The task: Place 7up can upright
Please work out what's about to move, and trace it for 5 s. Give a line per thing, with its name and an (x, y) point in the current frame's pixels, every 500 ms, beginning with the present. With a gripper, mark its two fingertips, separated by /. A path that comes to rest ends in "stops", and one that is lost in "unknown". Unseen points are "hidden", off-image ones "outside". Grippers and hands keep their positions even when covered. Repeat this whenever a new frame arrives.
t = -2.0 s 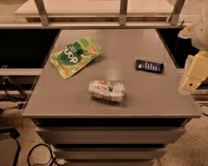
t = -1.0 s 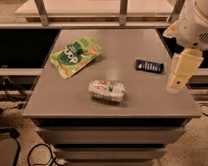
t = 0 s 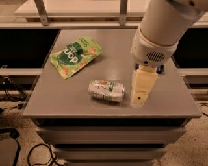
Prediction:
silver and green 7up can: (106, 91) (106, 91) (106, 91) (106, 91) (106, 91) (106, 91) (106, 91) (107, 90) (109, 88) (109, 86) (106, 80)
robot gripper: (136, 105)/(132, 51) (122, 111)/(120, 59) (111, 112)/(110, 63) (105, 111)/(104, 65) (100, 111)/(99, 66) (96, 111)/(95, 68) (93, 110)/(92, 69) (95, 104)/(96, 73) (99, 96)/(101, 78) (99, 94)/(101, 76) (97, 87)/(99, 67)

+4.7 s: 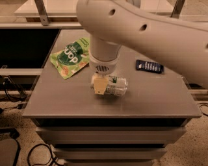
silver and green 7up can: (109, 85) (105, 77) (100, 72) (99, 71) (98, 73) (95, 81) (90, 77) (85, 67) (83, 63) (82, 65) (81, 66)
robot gripper: (99, 94)/(101, 75) (95, 83)/(98, 63) (90, 77)/(94, 55) (89, 76)/(93, 55) (87, 78)/(91, 56) (83, 86)/(88, 64) (78, 80)/(85, 60) (73, 68)/(82, 51) (72, 64)/(81, 48) (73, 67)/(82, 51) (73, 68)/(83, 52)

